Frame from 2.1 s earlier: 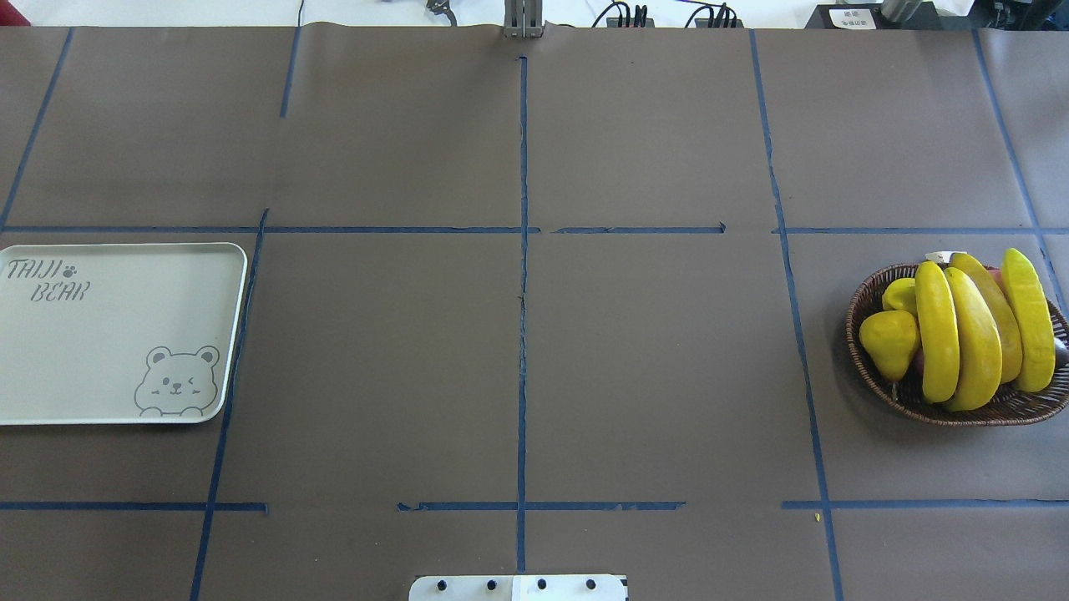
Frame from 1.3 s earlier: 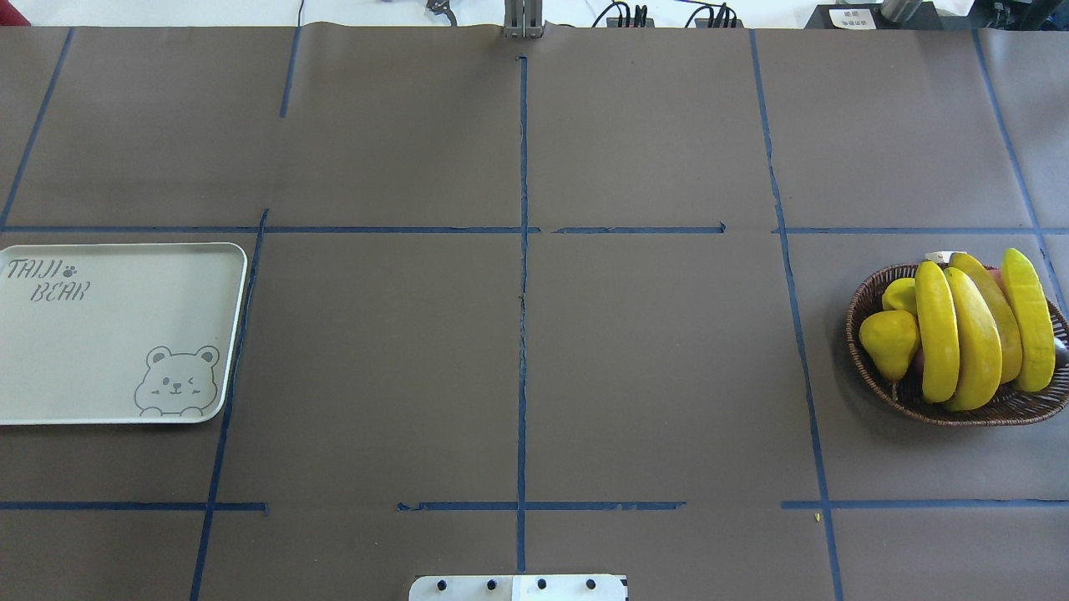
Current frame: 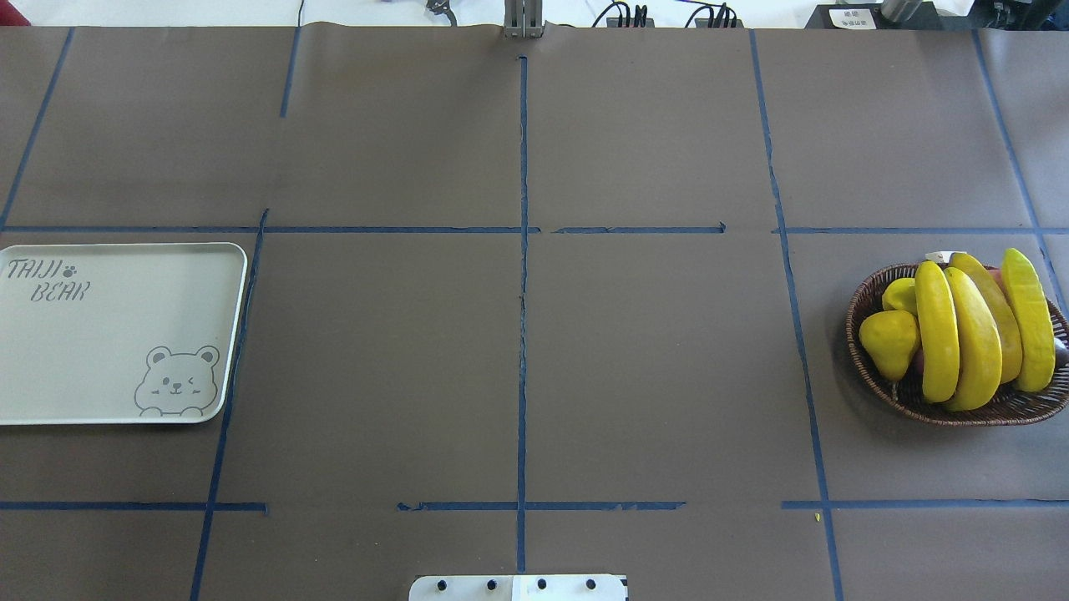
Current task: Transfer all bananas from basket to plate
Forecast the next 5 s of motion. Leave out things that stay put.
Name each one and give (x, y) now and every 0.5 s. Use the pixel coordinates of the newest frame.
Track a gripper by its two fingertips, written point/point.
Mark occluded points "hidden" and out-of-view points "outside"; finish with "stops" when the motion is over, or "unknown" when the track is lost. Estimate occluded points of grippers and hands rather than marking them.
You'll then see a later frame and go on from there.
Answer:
robot's right gripper: outside outside outside outside (1036, 359)/outside (1025, 353)/outside (1022, 351)/outside (1026, 350)/(1058, 342) (1029, 349)/(1053, 343) (1052, 335)/outside outside

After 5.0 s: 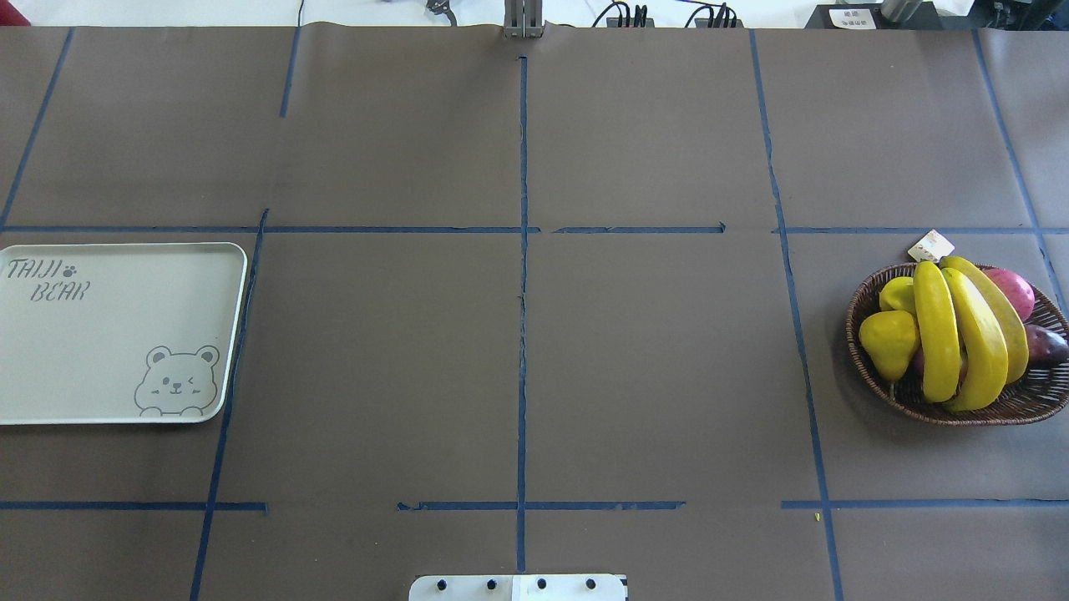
yellow banana: hidden hidden hidden (709, 162) (618, 208) (547, 245) (532, 258) (520, 267) (518, 269) (479, 240) (310, 225)
robot's left gripper: outside outside outside (225, 141)/(279, 123) (382, 148)/(428, 102) (473, 212)/(522, 171) (493, 235)/(543, 203) (513, 256)/(560, 228) (530, 248)/(549, 237) (494, 220)/(512, 208) (319, 190)/(338, 179)
robot's right gripper: outside outside (875, 170)/(896, 174) (677, 189)/(702, 196) (564, 242)/(591, 249) (523, 285)/(550, 289) (507, 298)/(534, 302) (505, 303)/(532, 306) (499, 303)/(538, 308) (503, 293)/(572, 304) (578, 266)/(647, 283)

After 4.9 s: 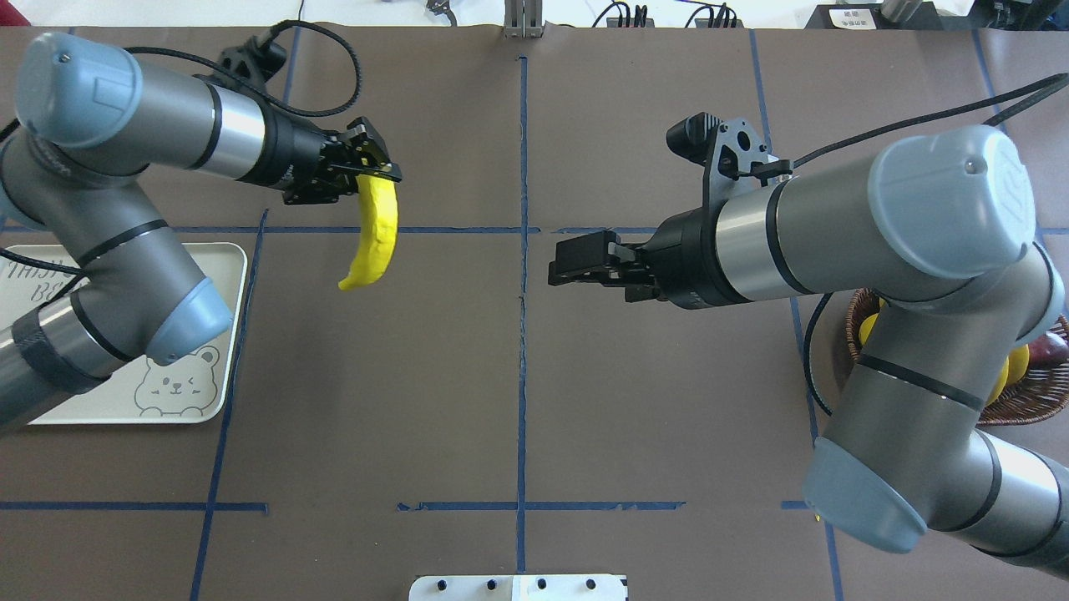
yellow banana: (374, 214) (141, 259) (22, 311) (17, 327) (23, 341) stops
robot's left gripper: (374, 190)/(393, 177) (153, 238)/(175, 231) (30, 291)/(55, 285) (9, 303)/(37, 297) outside/(62, 279) (39, 273)/(105, 258) (106, 233)/(173, 213) (145, 236)/(211, 215) stops
robot's right gripper: (556, 274)/(626, 290) (627, 254)/(695, 273) (677, 245)/(744, 267) (692, 249)/(758, 271) (735, 266)/(802, 284) (881, 299)/(952, 294) (957, 330)/(1025, 318) (966, 343)/(1027, 333) (971, 350)/(1024, 342) (974, 353)/(1004, 348) (981, 348)/(1004, 345)

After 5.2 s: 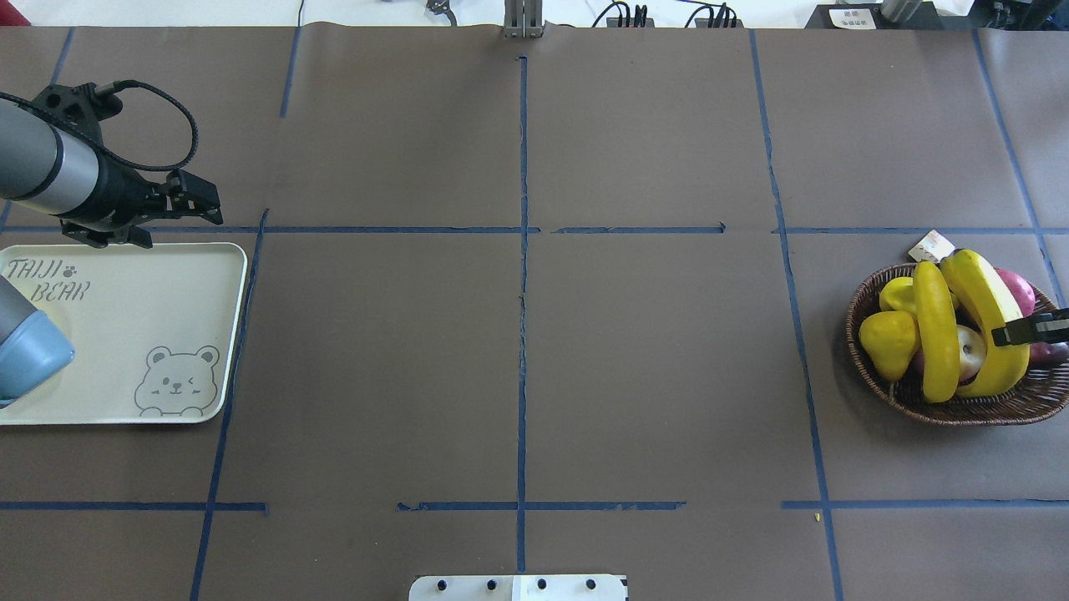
yellow banana: (996, 324) (1060, 296) (994, 312) (776, 295) (580, 281) (564, 291) (548, 301) (526, 301) (490, 280) (334, 252) (171, 296)
robot's left gripper: (152, 239)/(217, 218) (157, 237)/(222, 215) (213, 224)/(277, 201) (349, 210)/(402, 176) (458, 236)/(512, 201) (512, 257)/(571, 228) (533, 272)/(590, 246) (556, 265)/(576, 257) (523, 244)/(543, 236) (343, 213)/(362, 205) (165, 271)/(185, 263)
robot's right gripper: (992, 340)/(1016, 336) outside (1038, 241)/(1057, 243) (732, 228)/(754, 236) (571, 294)/(596, 300) (538, 318)/(563, 322) (533, 319)/(559, 322) (532, 315)/(563, 320) (530, 304)/(596, 316) (580, 296)/(646, 311) (605, 291)/(669, 307)

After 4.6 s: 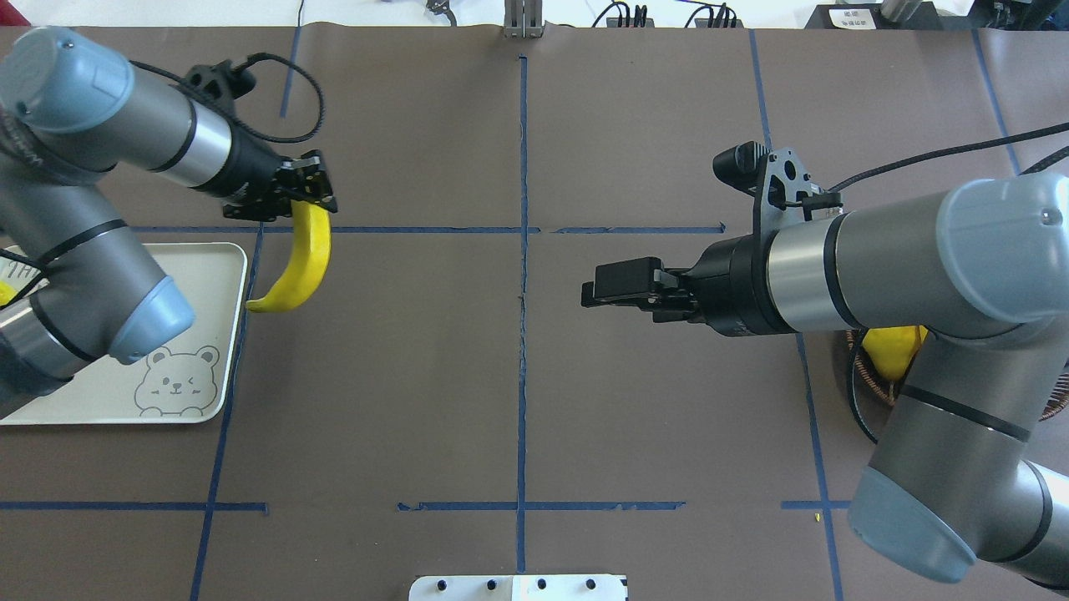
yellow banana: (302, 247) (140, 307) (109, 323) (94, 334) (89, 337) (89, 337) (89, 337) (89, 337) (89, 337) (89, 337) hidden
yellow banana: hidden (937, 331) (937, 331) (937, 331) (937, 331) (937, 331) (937, 331) (951, 326) (974, 290) (859, 259) (668, 275)
robot's left gripper: (305, 218)/(324, 210) (139, 280)/(159, 272) (76, 301)/(103, 292) (58, 288)/(124, 269) (80, 261)/(146, 242) (86, 257)/(152, 236) (86, 257)/(152, 237) (85, 257)/(151, 236) (86, 261)/(152, 240) (119, 255)/(183, 234) (287, 233)/(344, 206)
robot's right gripper: (588, 296)/(653, 310) (606, 291)/(670, 307) (616, 287)/(680, 303) (715, 278)/(780, 290) (854, 327)/(921, 326) (911, 350)/(980, 350) (906, 358)/(973, 356) (925, 350)/(966, 349) (967, 310)/(999, 310) (869, 262)/(896, 264) (635, 287)/(662, 293)

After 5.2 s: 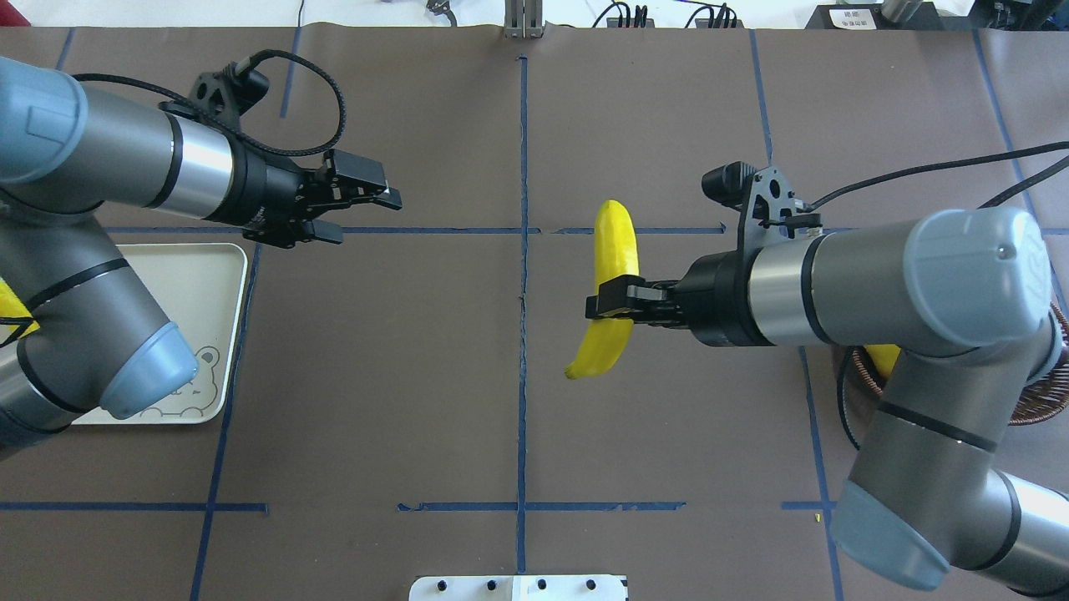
yellow banana: (610, 290) (553, 314) (536, 322) (525, 327) (516, 328) (496, 296) (350, 267) (231, 288) (148, 324) (116, 339) (115, 339)
robot's left gripper: (339, 232)/(394, 202) (435, 237)/(487, 203) (491, 281)/(547, 251) (509, 314)/(563, 290) (526, 309)/(549, 299) (502, 276)/(525, 264) (361, 242)/(384, 230) (192, 279)/(216, 270) (108, 307)/(137, 300) (90, 305)/(155, 290) (129, 276)/(193, 258)
robot's right gripper: (590, 307)/(617, 312) (518, 339)/(547, 342) (501, 344)/(530, 347) (499, 346)/(529, 348) (492, 351)/(536, 355) (488, 347)/(558, 355) (555, 346)/(626, 356) (673, 302)/(748, 314) (798, 283)/(874, 280) (905, 277)/(982, 266) (986, 302)/(1064, 284)

